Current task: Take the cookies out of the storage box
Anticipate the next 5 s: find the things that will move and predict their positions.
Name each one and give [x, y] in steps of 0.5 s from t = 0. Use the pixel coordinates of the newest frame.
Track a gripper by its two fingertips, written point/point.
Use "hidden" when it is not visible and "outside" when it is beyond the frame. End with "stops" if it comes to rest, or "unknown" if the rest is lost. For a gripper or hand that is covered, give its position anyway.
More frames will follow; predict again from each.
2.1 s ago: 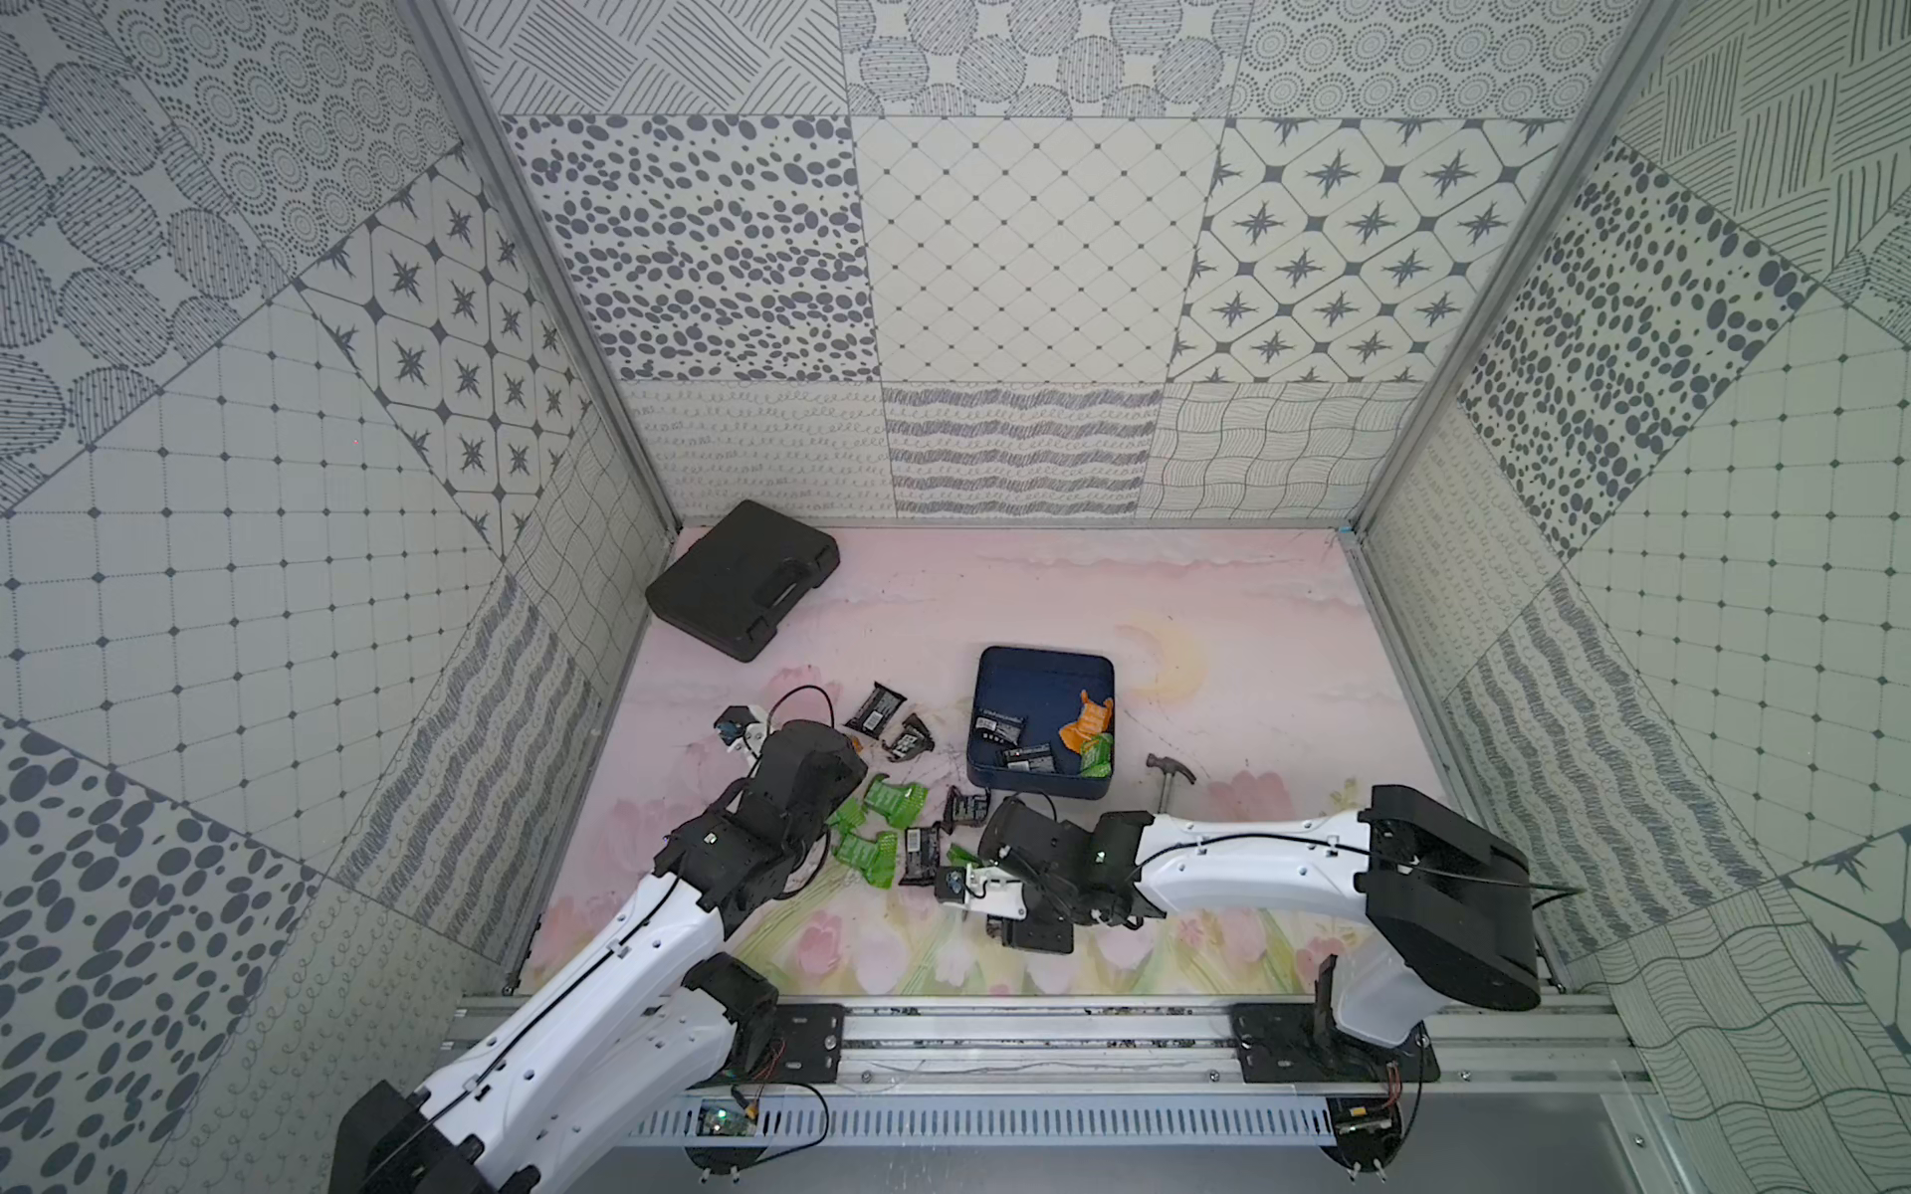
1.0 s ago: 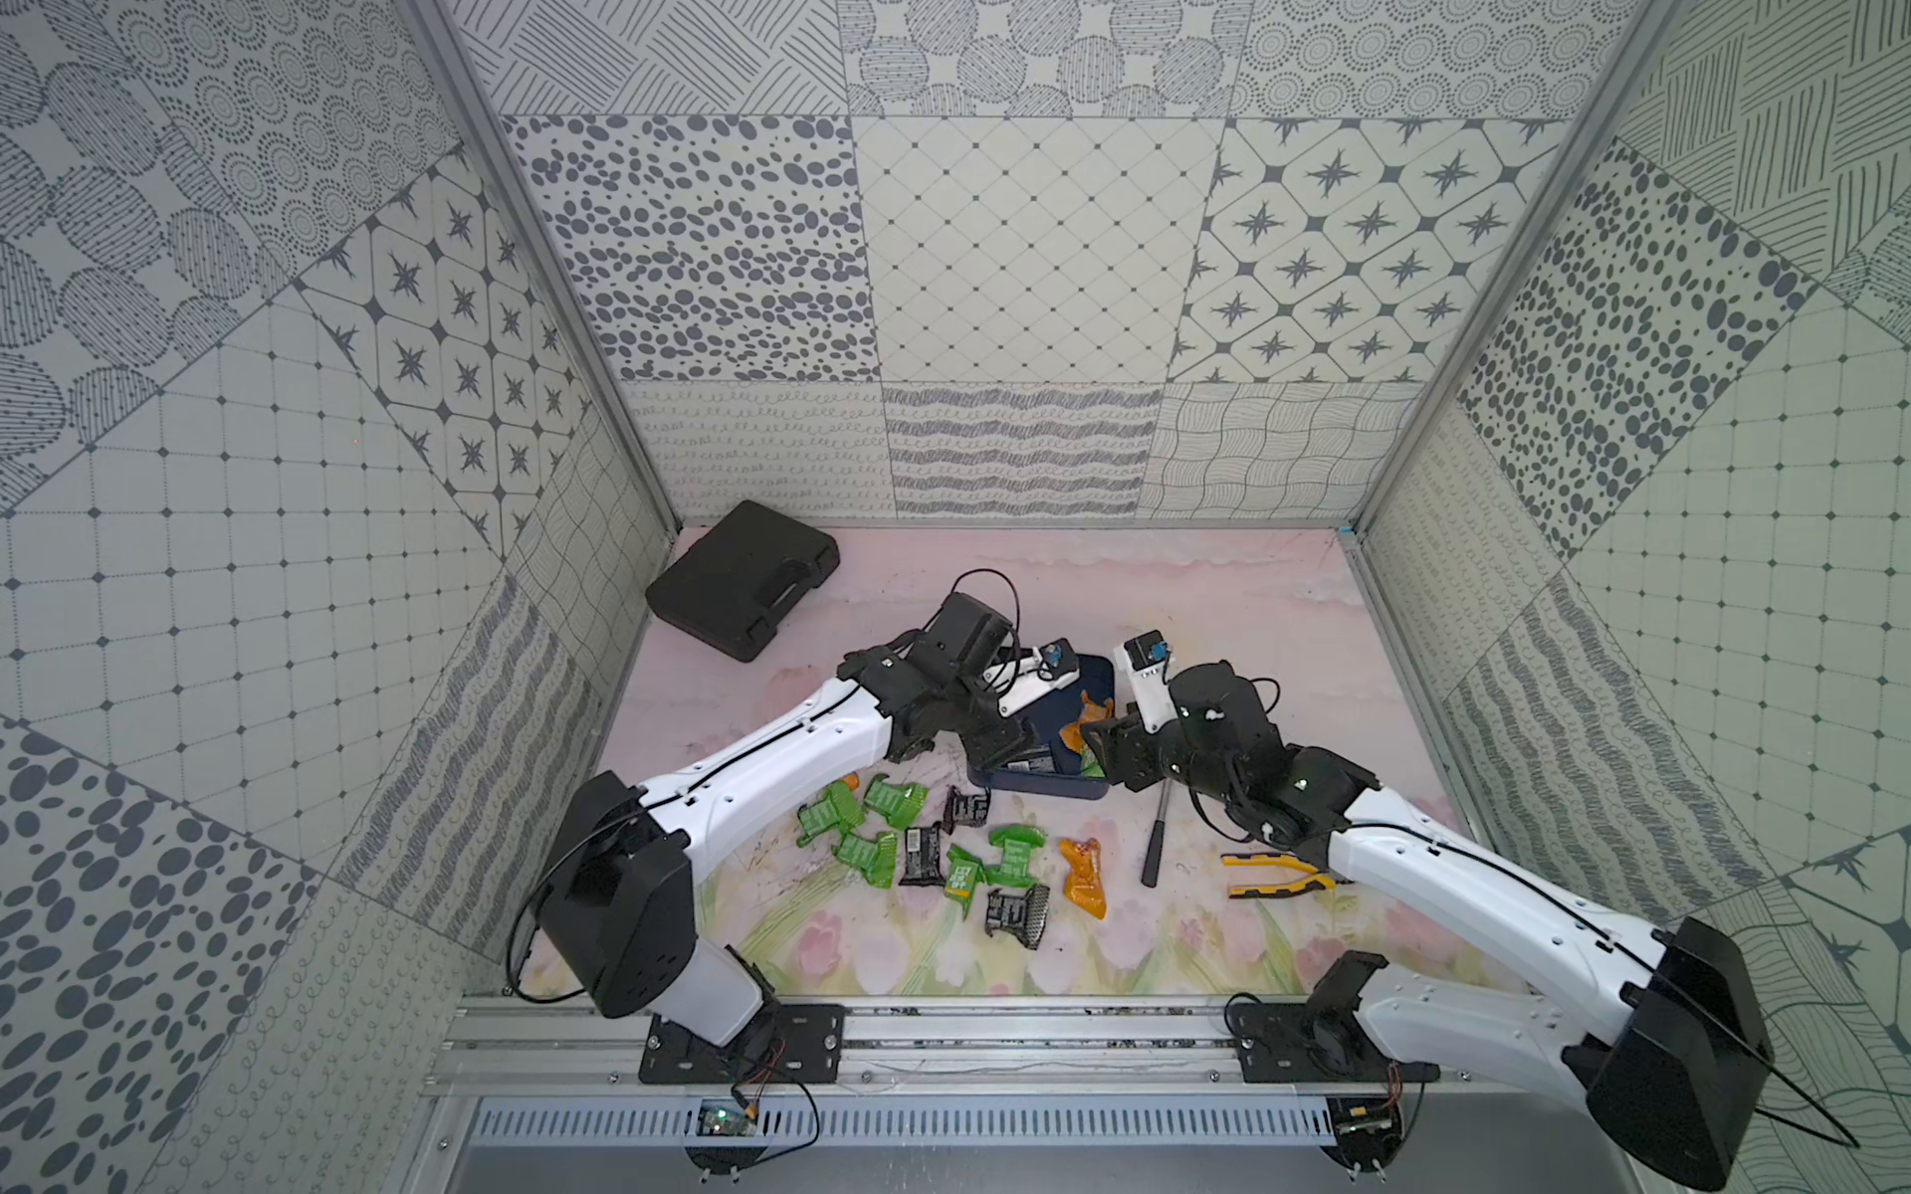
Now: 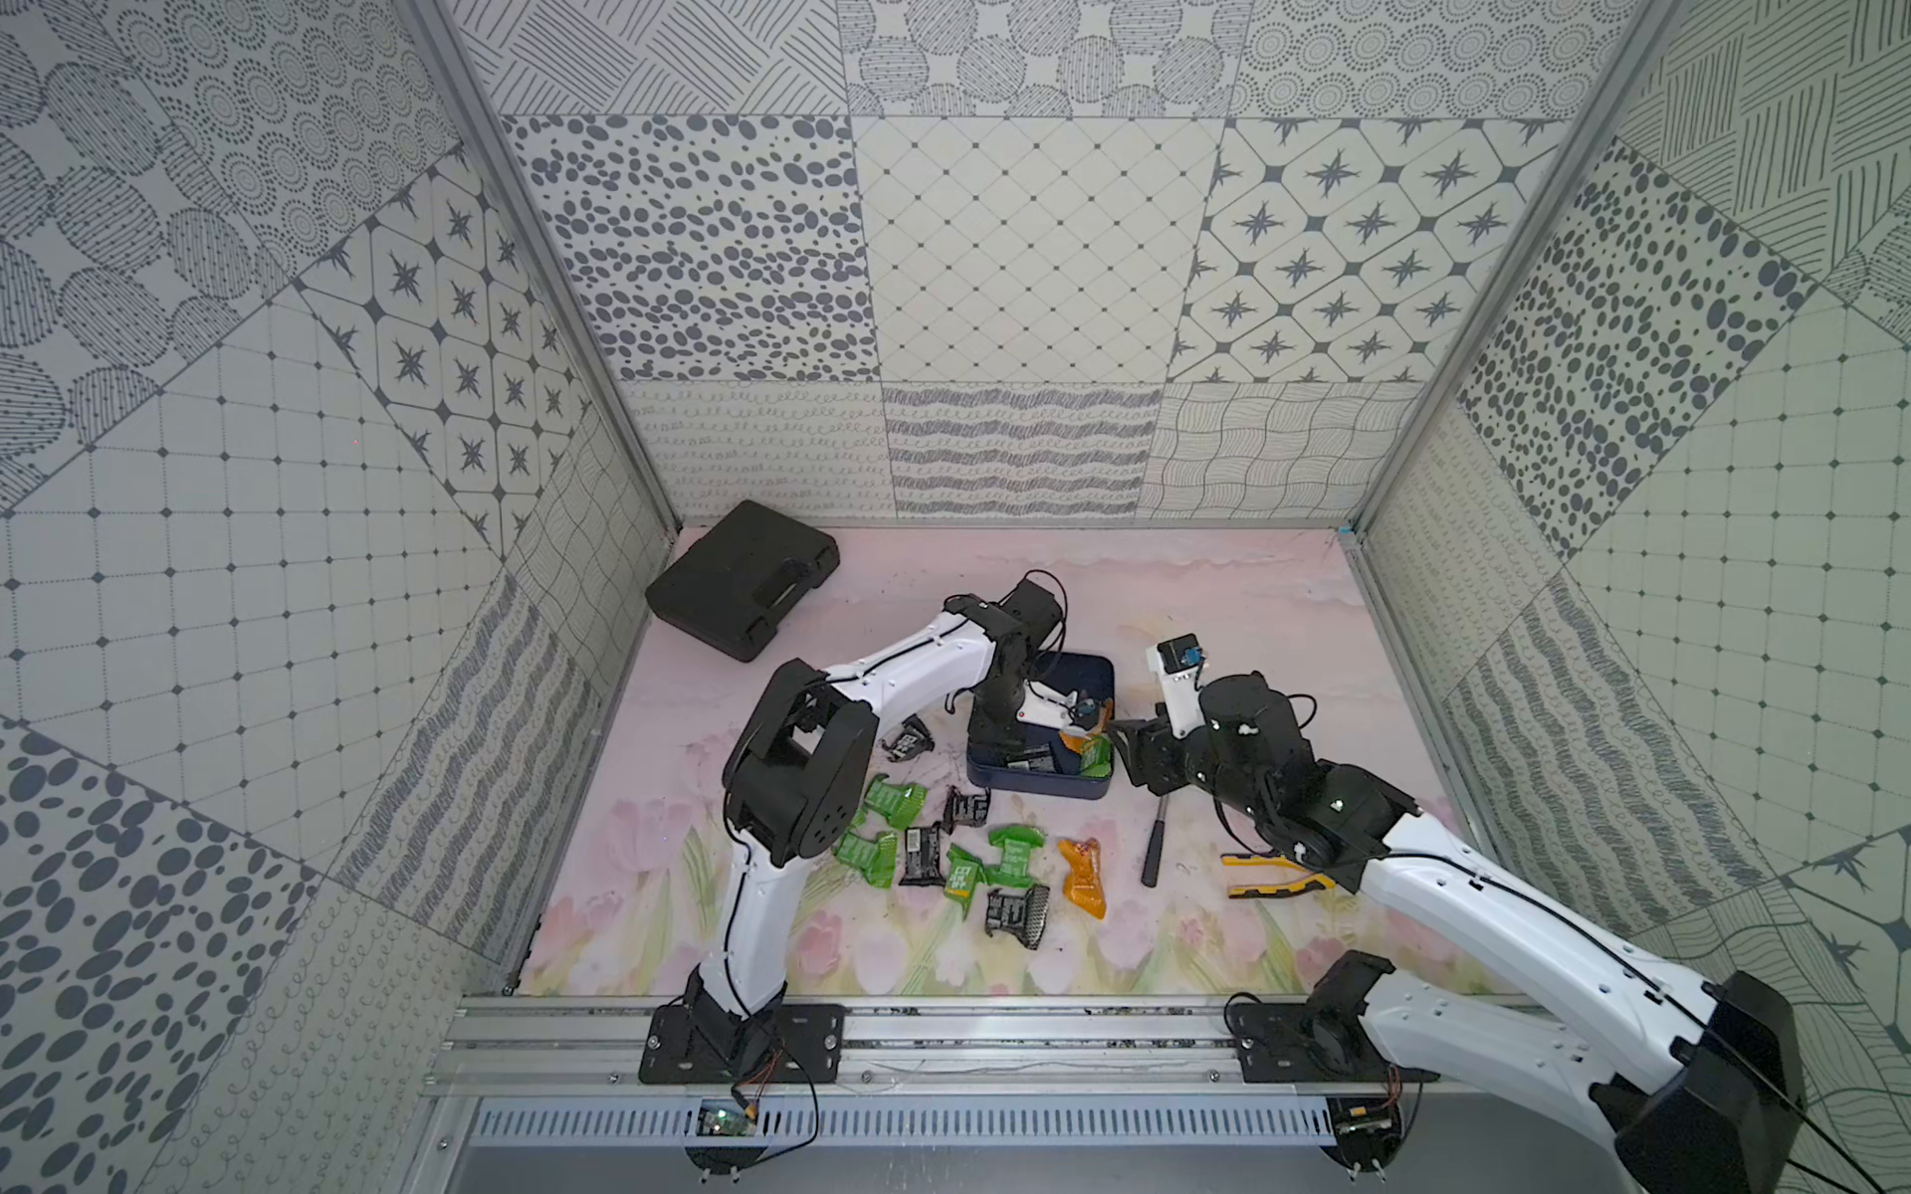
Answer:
black cookie packet: hidden hidden hidden [1006, 716] [923, 716] [858, 719] [805, 724] stops
robot's left gripper: [1021, 712]/[1012, 756] [1017, 716]/[1007, 756] [1018, 717]/[1012, 738] [1032, 699]/[1029, 719] [940, 683]/[951, 701] [804, 730]/[823, 734] [790, 719]/[808, 721] [789, 725]/[820, 729] [774, 682]/[824, 682] [789, 709]/[833, 694] [797, 716]/[837, 695]
robot's right gripper: [1110, 726]/[1156, 710] [1112, 730]/[1158, 714] [1113, 729]/[1159, 713] [1122, 722]/[1169, 706] [1117, 725]/[1163, 711] [1111, 727]/[1156, 715] [1111, 734]/[1155, 722] [1107, 736]/[1154, 723] [1083, 710]/[1128, 701] [1036, 698]/[1084, 699] [1042, 700]/[1090, 707]

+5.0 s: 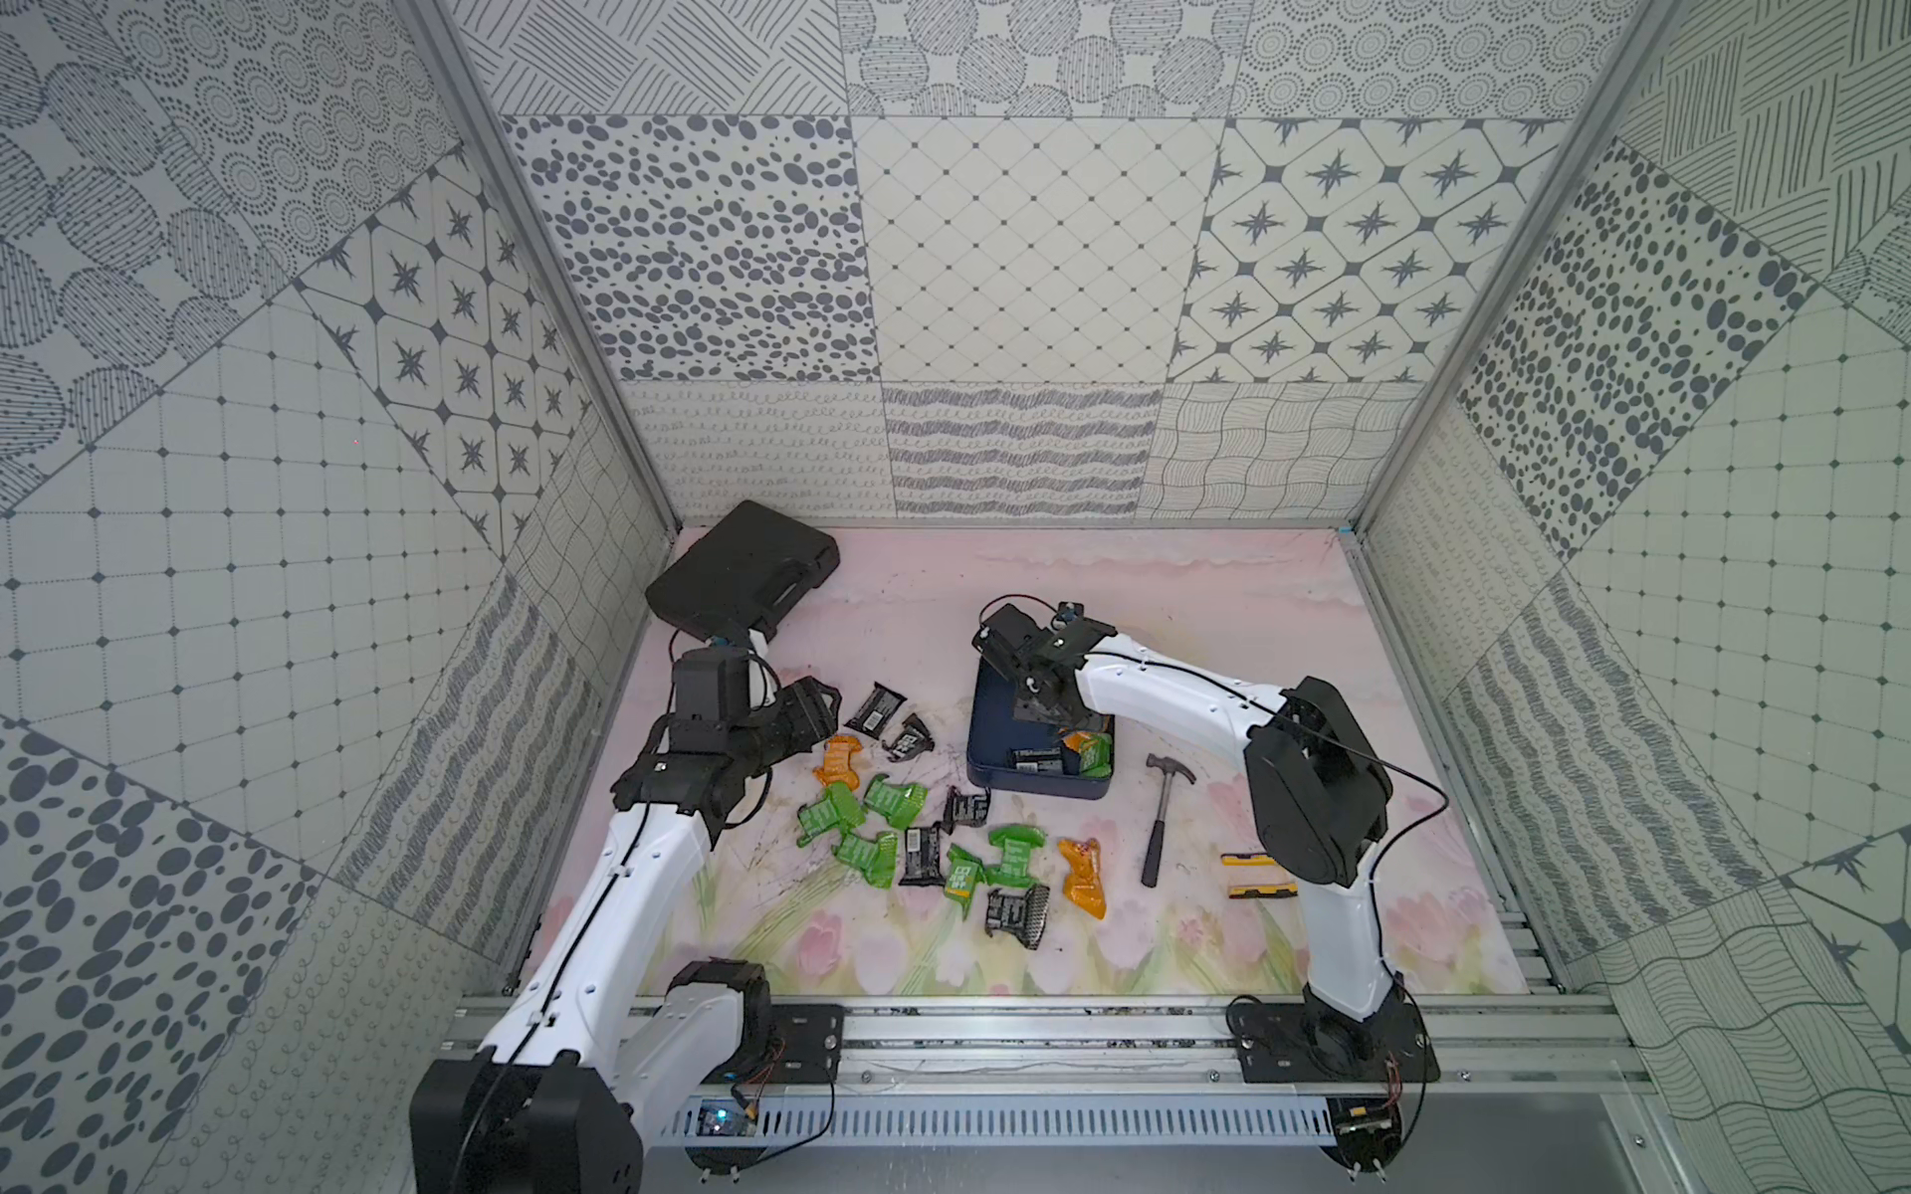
orange cookie packet: [1084, 722] [1084, 722] [1084, 722] [1084, 722] [1084, 722] [1079, 724] [1074, 725] [1072, 725] [1070, 723] [1063, 696] [964, 740]
robot's right gripper: [1042, 700]/[1090, 707] [1058, 702]/[1104, 711] [1052, 699]/[1097, 709] [1038, 689]/[1084, 697] [1058, 706]/[1103, 714] [1031, 696]/[1074, 701] [1040, 704]/[1091, 694] [1047, 713]/[1089, 706] [1055, 713]/[1079, 709] [1043, 680]/[1065, 674] [954, 745]/[973, 726]

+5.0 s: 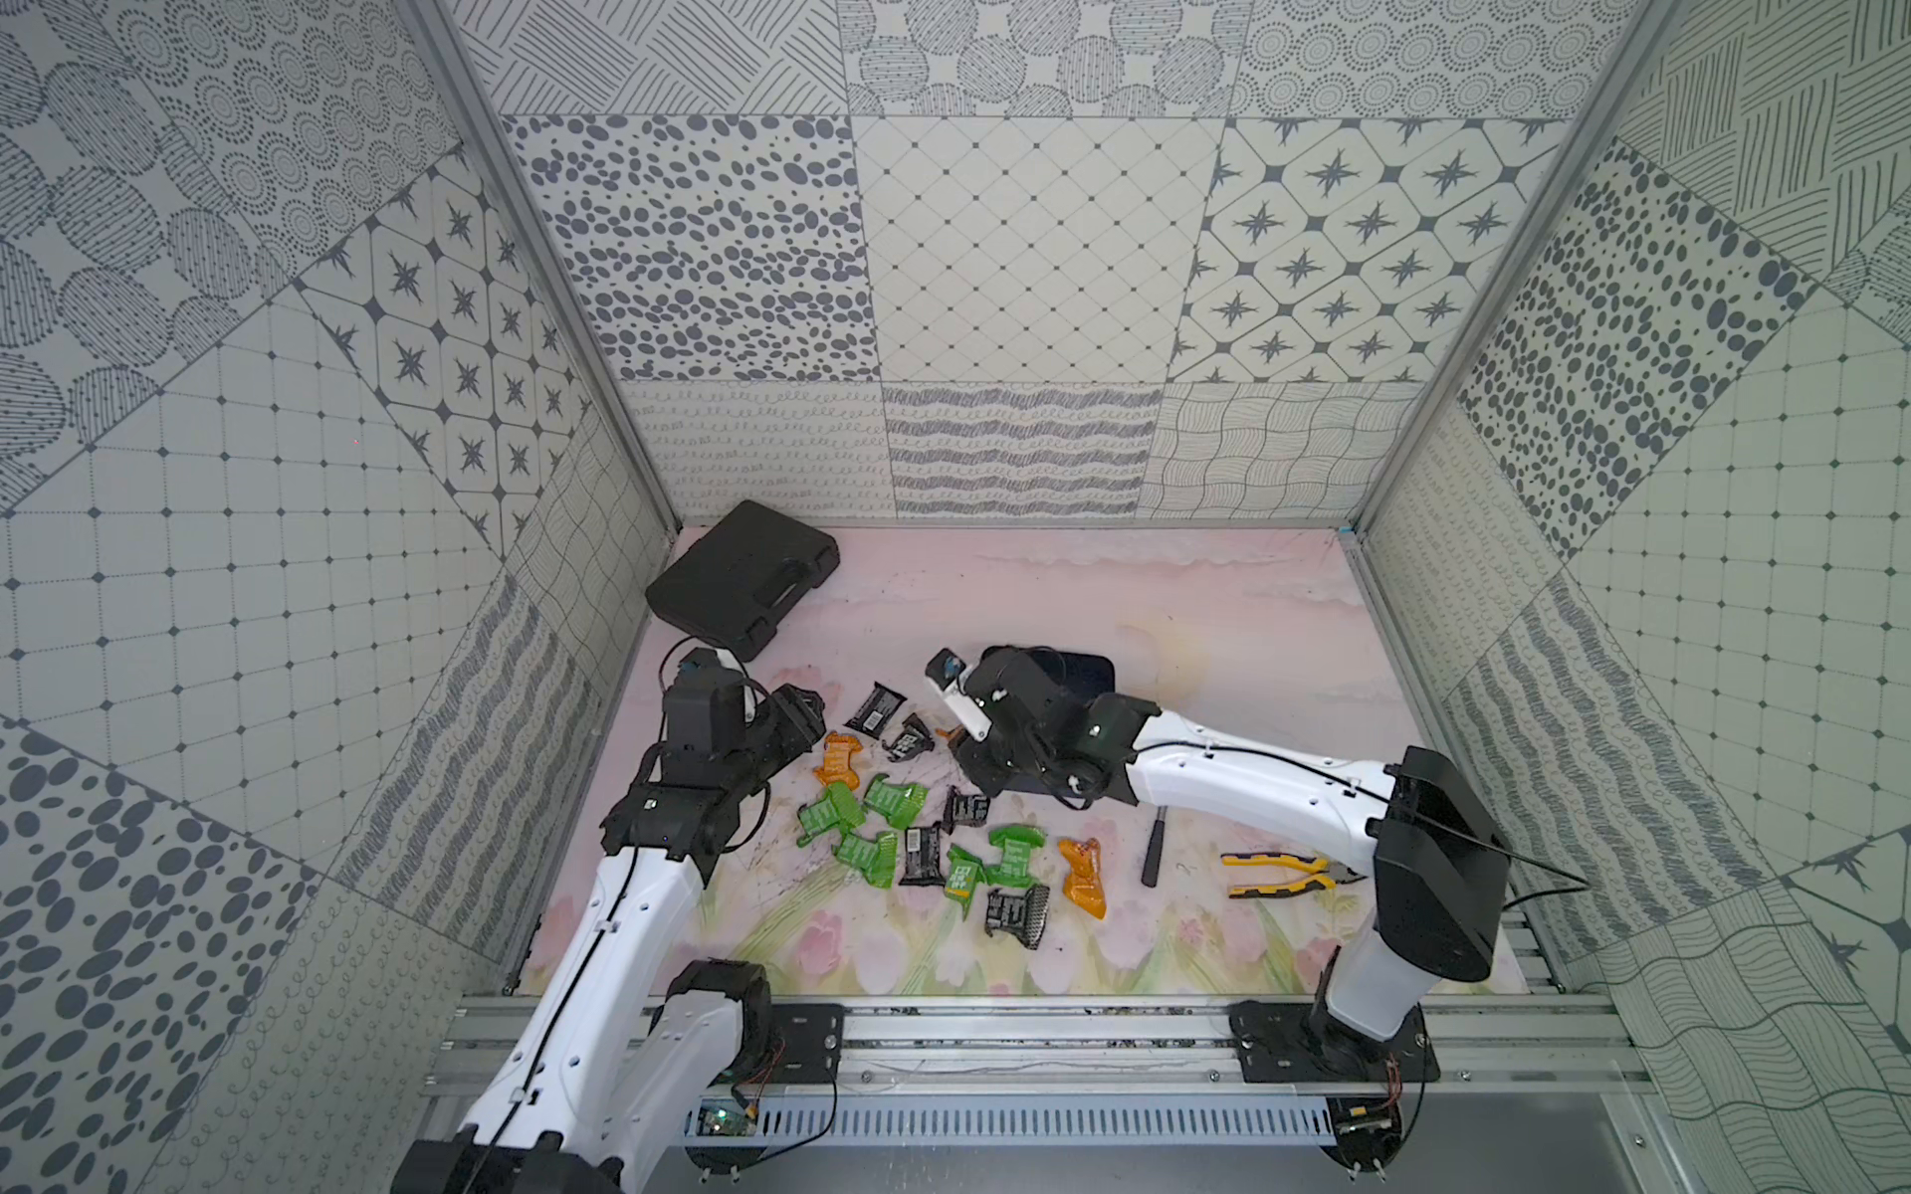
orange cookie packet: [964, 740] [926, 910] stops
robot's left gripper: [781, 727]/[817, 698] [768, 752]/[802, 719] [766, 763]/[799, 728] [769, 766]/[806, 729] [819, 714]/[857, 692] [961, 708]/[1007, 714] [1062, 749]/[1108, 763] [1071, 756]/[1109, 767] [1071, 762]/[1110, 775] [1069, 757]/[1105, 771] [1043, 728]/[1089, 746]
robot's right gripper: [954, 745]/[973, 725] [915, 918]/[920, 886] [910, 933]/[914, 902] [905, 939]/[913, 884] [955, 765]/[991, 731] [1091, 712]/[1134, 713] [1152, 735]/[1193, 747] stops

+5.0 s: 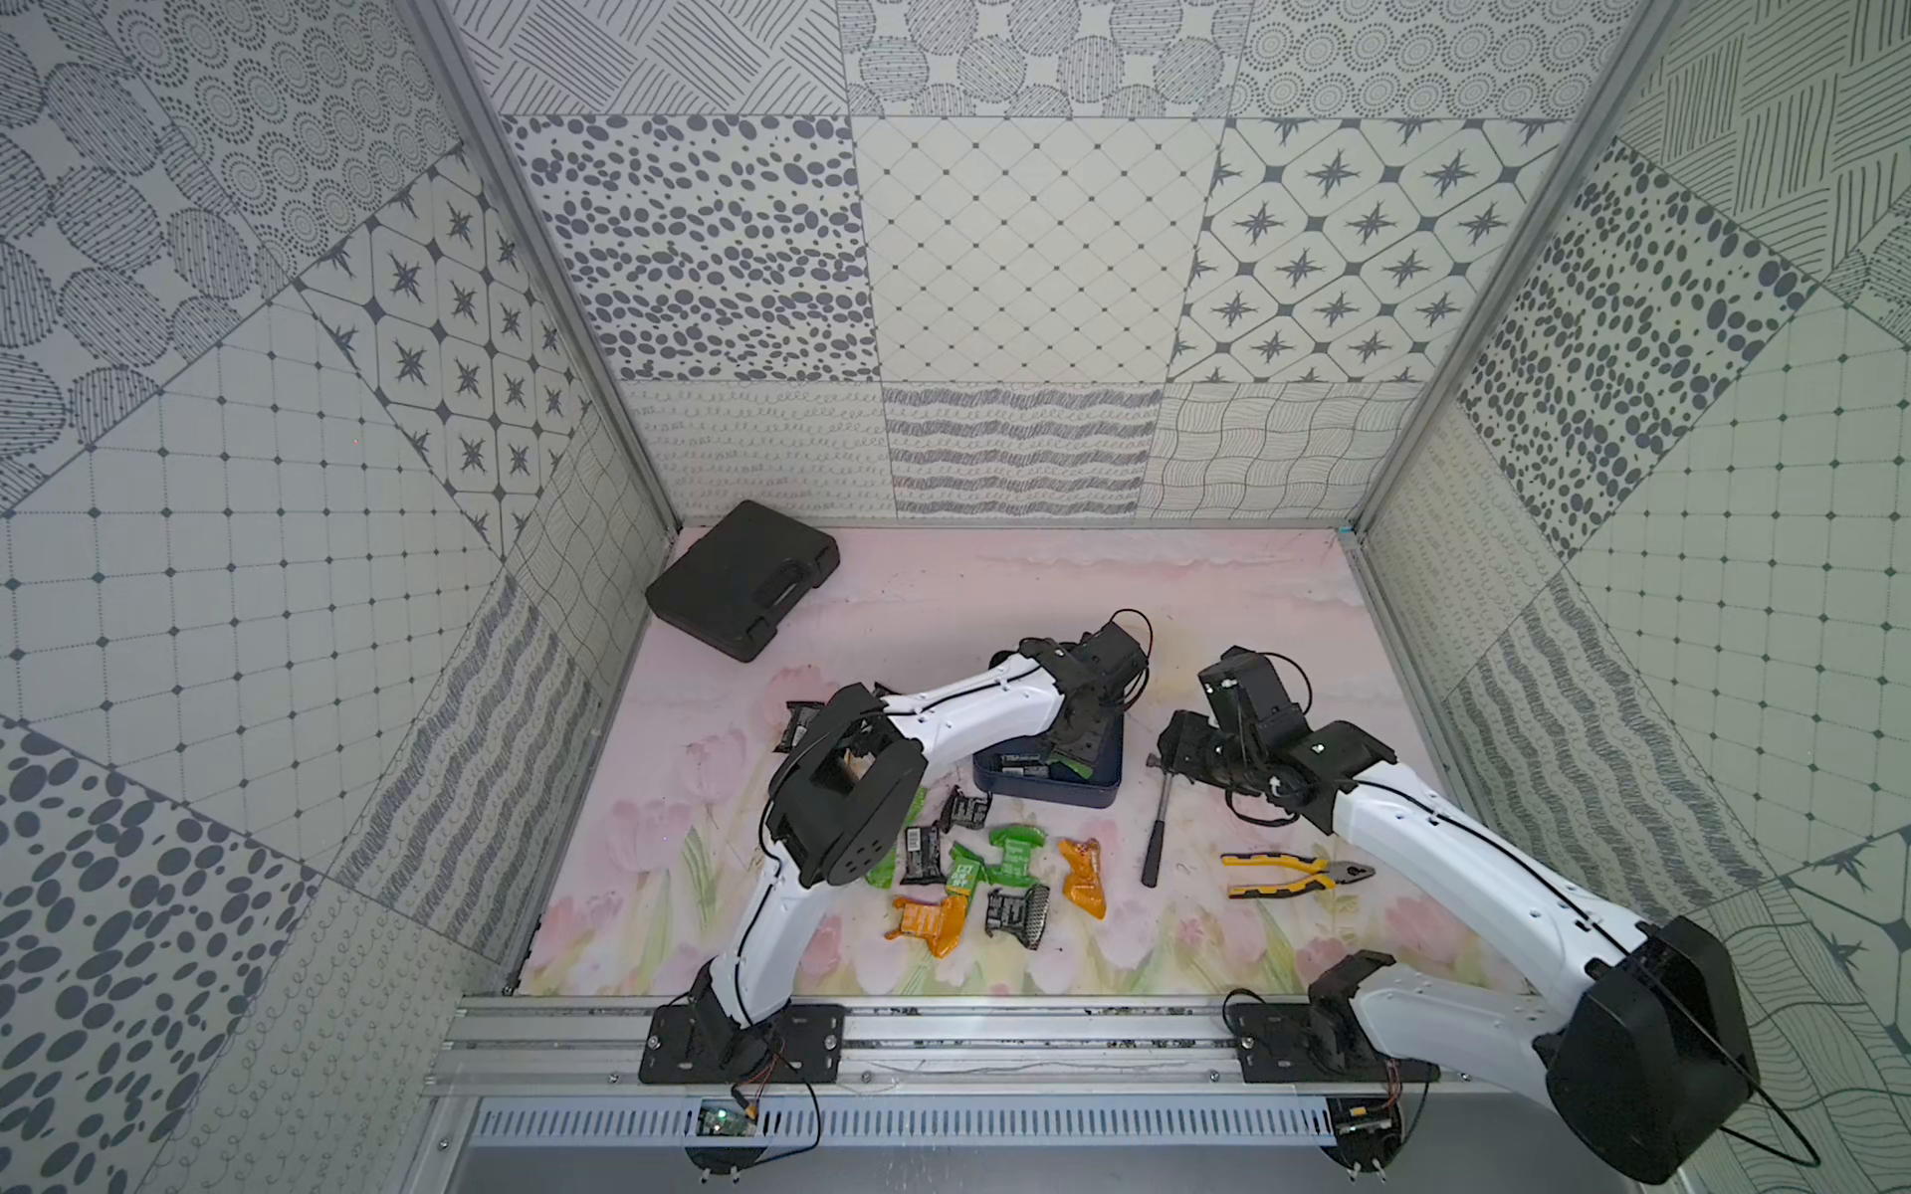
green cookie packet: [1078, 761] [1075, 764] [1069, 758] [1021, 743] [976, 720] [959, 710] stops
robot's left gripper: [1043, 728]/[1089, 746] [1052, 747]/[1089, 761] [1060, 739]/[1083, 748] [1010, 717]/[1034, 722] [936, 700]/[961, 700] [944, 703]/[970, 703] [937, 687]/[981, 684] [930, 676]/[973, 665] [922, 677]/[964, 662] stops
robot's right gripper: [1162, 740]/[1202, 753] [1162, 740]/[1201, 753] [1162, 740]/[1201, 753] [1160, 740]/[1199, 753] [1158, 743]/[1197, 755] [1162, 737]/[1204, 749] [1111, 707]/[1153, 706] [1024, 745]/[1053, 722] [1024, 778]/[1043, 746] [1031, 755]/[1049, 723] [1029, 732]/[1053, 693]

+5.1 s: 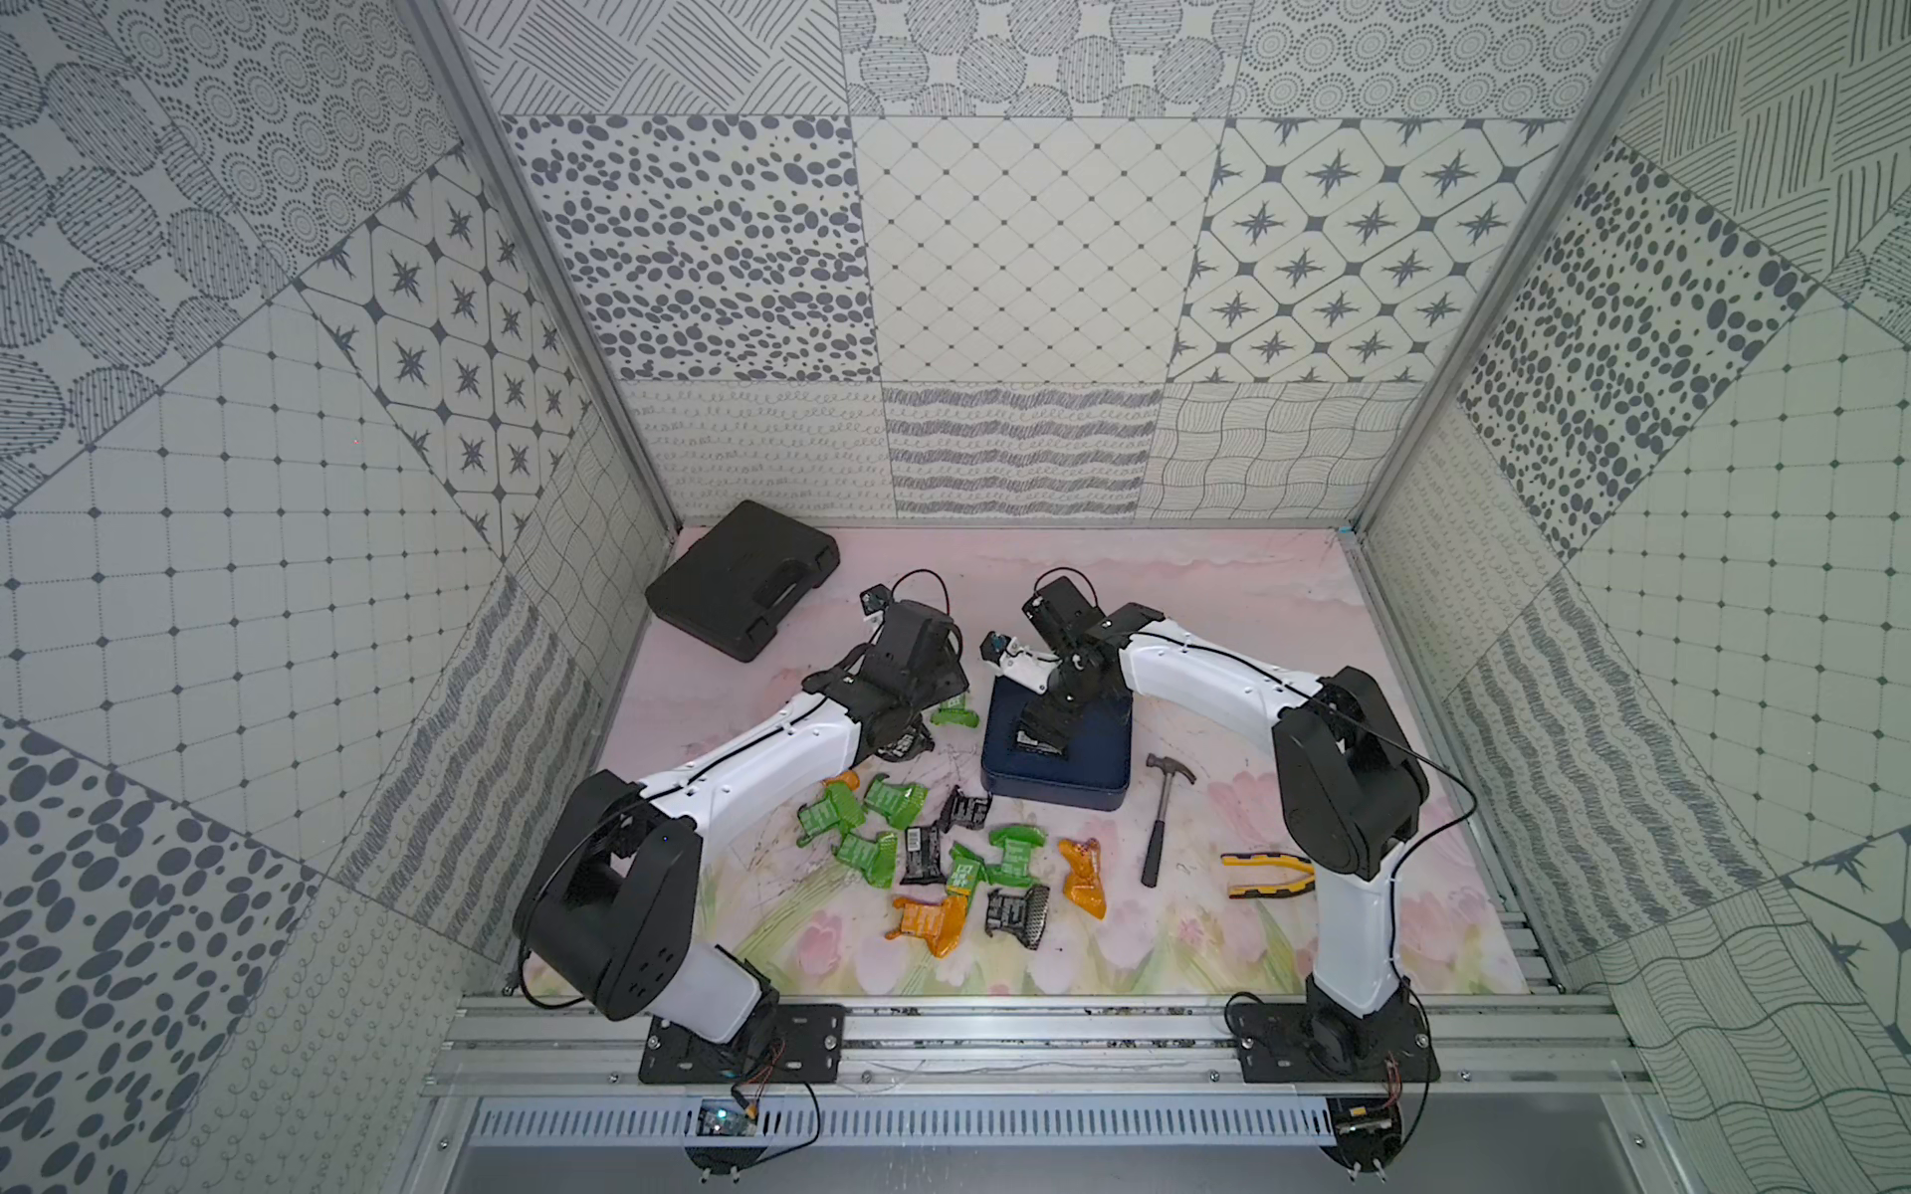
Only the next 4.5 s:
black cookie packet: [1042, 740] [1042, 737] [1042, 734] [1043, 731] [1068, 713] [1154, 694] [1174, 710] stops
robot's left gripper: [912, 676]/[953, 658] [905, 678]/[945, 658] [903, 681]/[941, 659] [897, 682]/[934, 660] [893, 681]/[930, 658] [876, 685]/[912, 659] [839, 701]/[875, 673] [753, 722]/[808, 676] [707, 759]/[774, 726] [759, 739]/[825, 727]
robot's right gripper: [1029, 736]/[1052, 695] [1031, 756]/[1048, 713] [1031, 749]/[1042, 719] [1030, 740]/[1039, 719] [1040, 713]/[1053, 693] [1151, 685]/[1175, 683] [1156, 700]/[1193, 706] [1226, 665]/[1298, 681] stops

